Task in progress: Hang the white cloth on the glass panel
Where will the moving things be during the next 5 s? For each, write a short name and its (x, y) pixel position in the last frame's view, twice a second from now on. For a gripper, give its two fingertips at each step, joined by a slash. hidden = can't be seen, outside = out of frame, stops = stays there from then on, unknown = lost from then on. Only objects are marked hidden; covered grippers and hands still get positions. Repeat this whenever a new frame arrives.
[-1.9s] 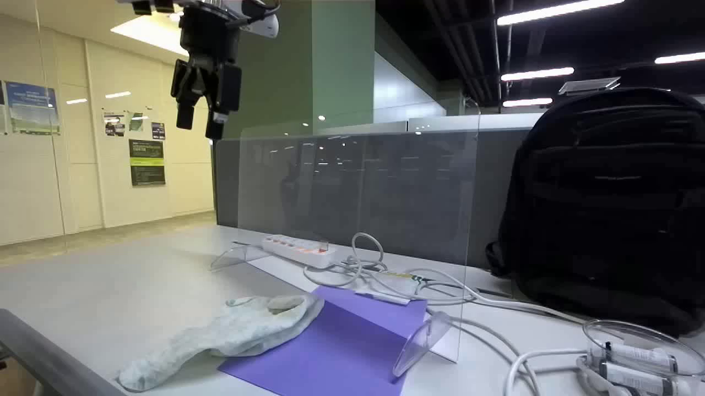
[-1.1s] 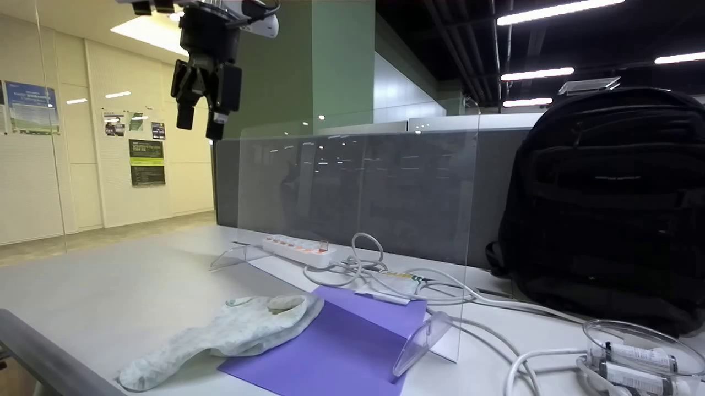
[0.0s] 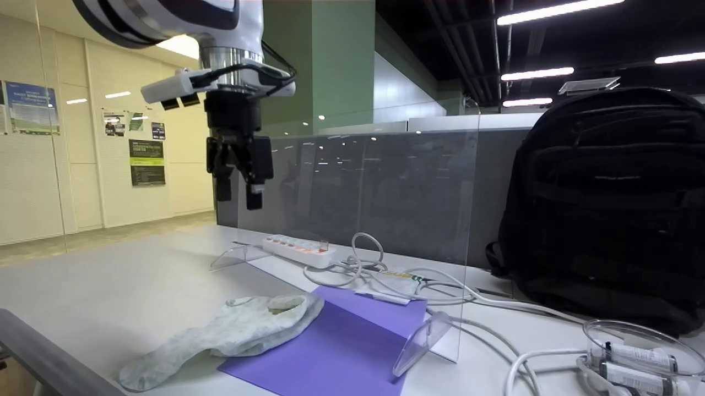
white patterned cloth: (228, 334) (228, 334) (228, 334) (228, 334) (228, 334) (228, 335) (230, 333) (235, 305) (239, 250) (238, 225) (245, 204)
gripper: (255, 208)/(226, 201) (255, 221)/(227, 212) (263, 250)/(236, 237) (265, 309)/(240, 287) (265, 341)/(242, 317) (261, 344)/(251, 333) (253, 328)/(252, 328) (251, 275)/(251, 275) (244, 201)/(244, 201) (238, 172)/(237, 172) (245, 158)/(245, 158)

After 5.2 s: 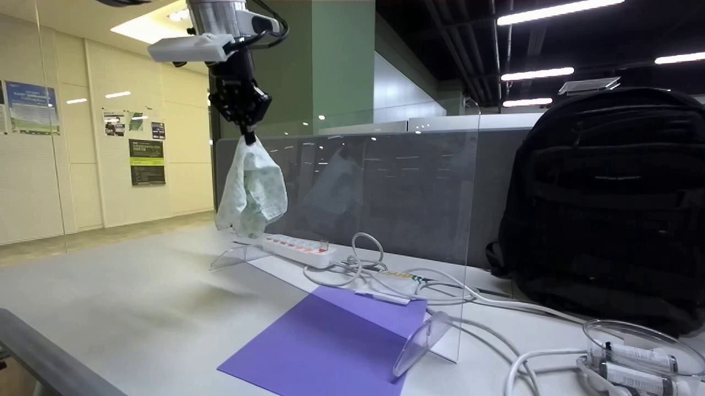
white patterned cloth: (251, 192) (267, 136) (282, 91) (299, 82) (304, 93) (307, 103) (311, 118) (315, 133) (319, 144) (319, 148) (312, 149)
gripper: (251, 142)/(250, 142) (267, 87)/(266, 87) (281, 40)/(280, 40) (305, 32)/(305, 32) (314, 48)/(313, 48) (312, 57)/(311, 57) (306, 59)/(306, 59) (344, 126)/(344, 126) (347, 137)/(346, 136) (345, 138)/(345, 138) (340, 136)/(334, 133)

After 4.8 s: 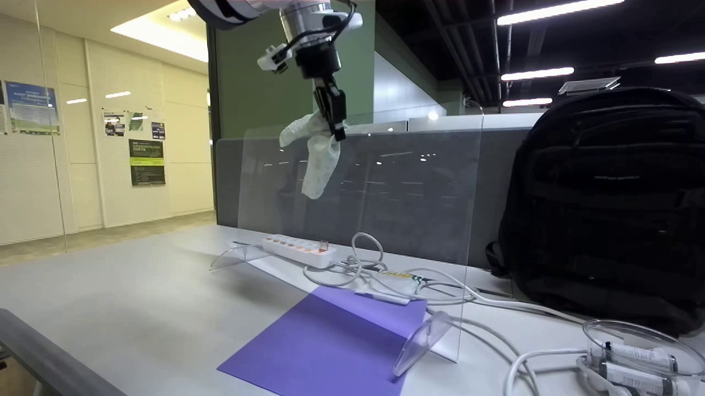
white patterned cloth: (315, 150) (308, 148) (304, 175) (268, 307) stops
gripper: (342, 140)/(339, 138) (337, 125)/(325, 120) (329, 109)/(310, 104) (318, 115)/(295, 111) (298, 151)/(271, 147) (298, 153)/(270, 150) (282, 192)/(255, 187) (280, 239)/(254, 233) (284, 268)/(257, 261) (286, 288)/(259, 279) (290, 318)/(265, 306)

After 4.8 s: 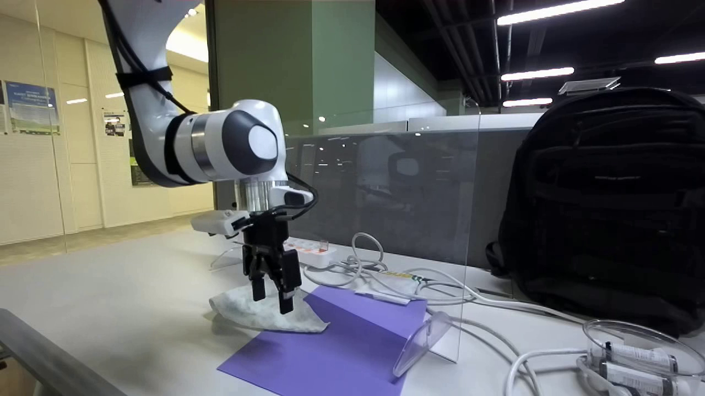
white patterned cloth: (268, 307) (266, 307) (264, 306) (261, 301) (260, 271) (264, 226) (249, 213) (242, 172) (251, 141) (272, 122) (293, 103)
gripper: (287, 311)/(261, 300) (289, 326)/(266, 311) (283, 326)/(273, 317) (269, 309)/(268, 308) (256, 239)/(256, 238) (252, 163)/(251, 163) (246, 147)/(245, 147) (232, 118)/(231, 118) (258, 60)/(257, 60) (288, 27)/(287, 27) (294, 31)/(294, 31)

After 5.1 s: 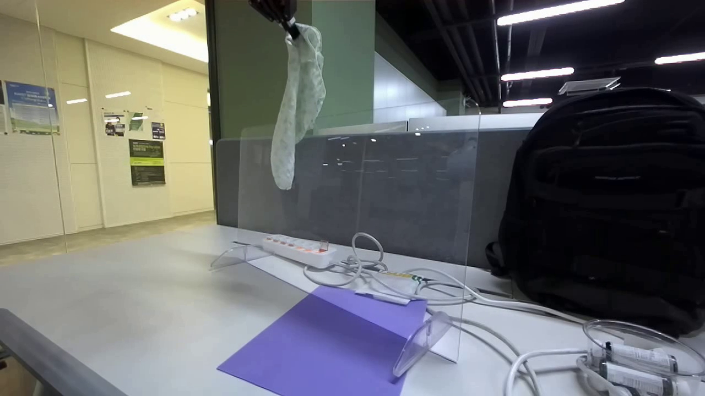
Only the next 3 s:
white patterned cloth: (298, 98) (304, 123) (314, 120) (322, 119) (325, 136) (325, 141) (326, 147)
gripper: (296, 36)/(295, 36) (310, 60)/(309, 60) (325, 55)/(325, 55) (345, 59)/(345, 59) (347, 84)/(346, 84) (357, 102)/(356, 101) (367, 117)/(365, 116)

